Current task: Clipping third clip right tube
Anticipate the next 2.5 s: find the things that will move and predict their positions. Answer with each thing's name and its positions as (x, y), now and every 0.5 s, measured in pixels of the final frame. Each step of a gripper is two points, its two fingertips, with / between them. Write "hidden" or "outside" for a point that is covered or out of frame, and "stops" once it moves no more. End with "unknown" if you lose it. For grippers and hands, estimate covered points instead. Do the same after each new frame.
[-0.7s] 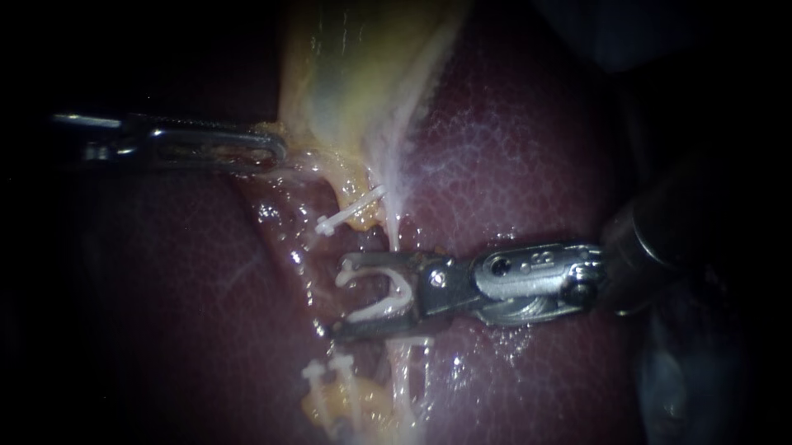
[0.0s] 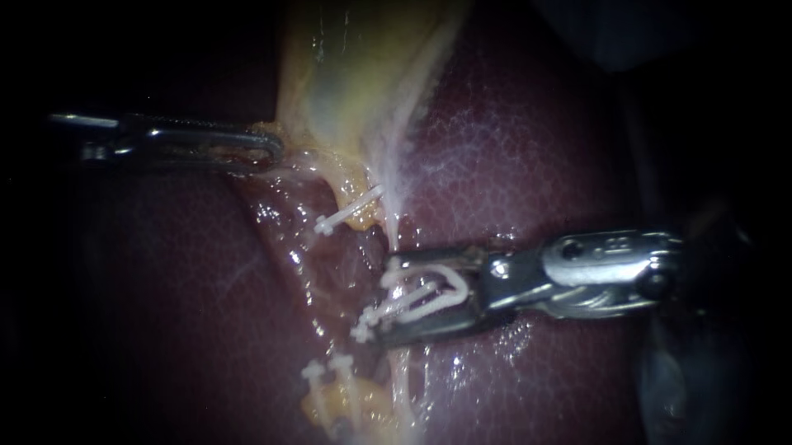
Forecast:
white surgical clip: (427, 292) (459, 265) (418, 261) (407, 249) (396, 237) (390, 230)
right gripper: (390, 260)/(375, 340) (422, 237)/(412, 307) (380, 245)/(376, 298) (366, 240)/(362, 280) (352, 234)/(349, 263) (344, 231)/(340, 252)

